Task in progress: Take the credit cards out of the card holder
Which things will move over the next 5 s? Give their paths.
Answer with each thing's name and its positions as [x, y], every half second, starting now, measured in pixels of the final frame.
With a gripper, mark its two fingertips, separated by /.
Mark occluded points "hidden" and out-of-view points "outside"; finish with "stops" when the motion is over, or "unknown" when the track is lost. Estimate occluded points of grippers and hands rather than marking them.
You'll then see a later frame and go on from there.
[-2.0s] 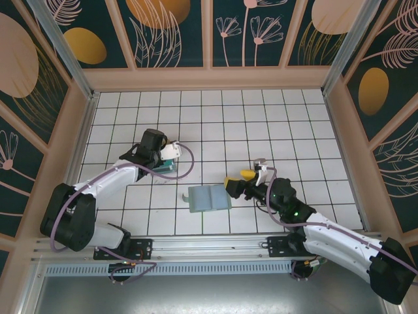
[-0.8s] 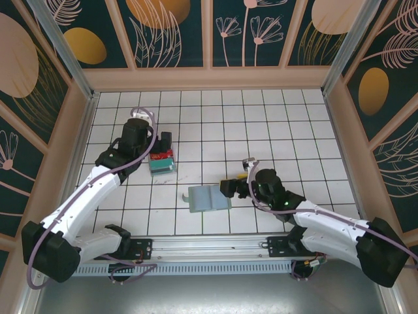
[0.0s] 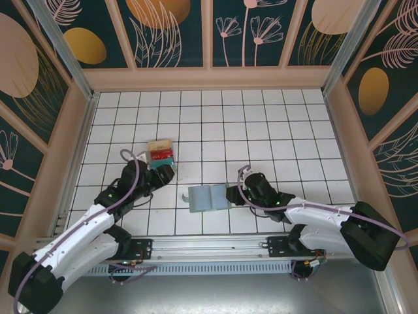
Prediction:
robot's left gripper: [163, 174]/[172, 168] [193, 192]/[202, 190] [195, 195]/[205, 192] [197, 197]/[206, 195] [201, 198]/[211, 196] [212, 193]/[221, 191] [205, 189]/[216, 186] [193, 199]/[205, 196] [195, 199]/[206, 196] [196, 200]/[206, 198] [201, 200]/[213, 198]
robot's right gripper: [225, 191]/[230, 190] [226, 198]/[230, 197] stops

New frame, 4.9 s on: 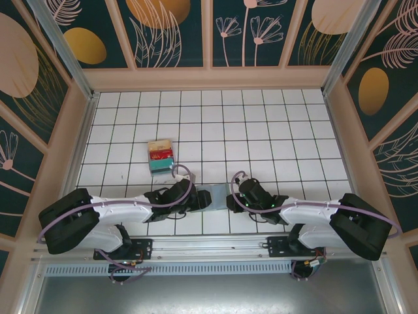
robot's left gripper: [199, 200]/[211, 198] [206, 196]/[218, 194] [219, 191]/[227, 190] [201, 192]/[208, 191] [196, 196]/[198, 195] [198, 197]/[199, 197] stops
robot's right gripper: [226, 200]/[229, 199] [225, 200]/[229, 199] [226, 197]/[230, 196] [225, 194]/[229, 193] [210, 193]/[214, 192] [207, 194]/[210, 194] [208, 196]/[211, 196] [207, 197]/[209, 197] [207, 197]/[207, 197] [207, 196]/[207, 196] [209, 196]/[211, 196]

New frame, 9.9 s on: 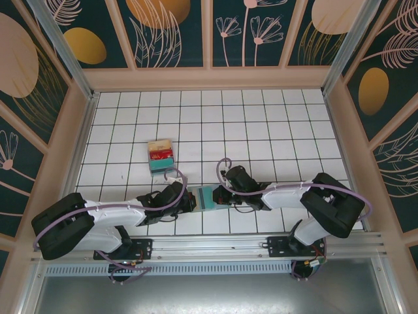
teal credit card: [206, 198] [205, 198] [205, 198] [207, 196] [211, 195] [218, 192] [221, 189] [221, 185] stops
robot's left gripper: [196, 200]/[196, 200] [196, 200]/[196, 200] [196, 200]/[196, 200] [196, 200]/[196, 200] [196, 200]/[196, 200] [196, 200]/[196, 200] [192, 197]/[198, 196] [191, 184]/[196, 182] [206, 185]/[209, 184] [211, 185]/[213, 184] [210, 184]/[212, 183]
robot's right gripper: [211, 196]/[211, 196] [209, 196]/[212, 196] [208, 197]/[209, 196] [211, 194]/[211, 194] [215, 194]/[215, 194] [222, 191]/[222, 191] [224, 187]/[224, 187] stops

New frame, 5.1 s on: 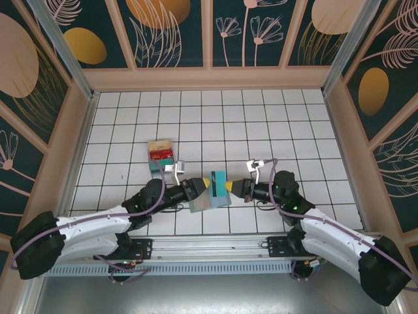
robot's left gripper: [208, 182]/[210, 181] [210, 184]/[212, 183] [212, 184]/[212, 184] [201, 179]/[201, 179] [178, 166]/[179, 166] [175, 163]/[175, 163] [168, 166]/[168, 167] [160, 165]/[161, 165] [163, 163]/[163, 163] stops
robot's right gripper: [225, 184]/[225, 184] [224, 184]/[224, 184] [225, 184]/[225, 184] [226, 184]/[235, 179] [228, 181]/[242, 176] [229, 181]/[244, 176] stops

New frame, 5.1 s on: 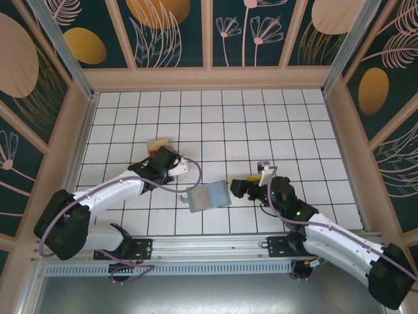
robot's left gripper: [166, 164]/[166, 164] [165, 162]/[165, 162] [162, 157]/[164, 161] [159, 136]/[173, 156] [153, 138]/[178, 142] [148, 163]/[165, 157] [171, 181]/[180, 175] [185, 186]/[192, 183] [189, 191]/[196, 188] [190, 196]/[196, 193] [190, 198]/[197, 195]
robot's right gripper: [230, 181]/[246, 176] [230, 181]/[246, 177] [230, 181]/[246, 177] [229, 182]/[246, 178] [229, 185]/[242, 182] [223, 190]/[233, 188] [220, 194]/[227, 193] stops

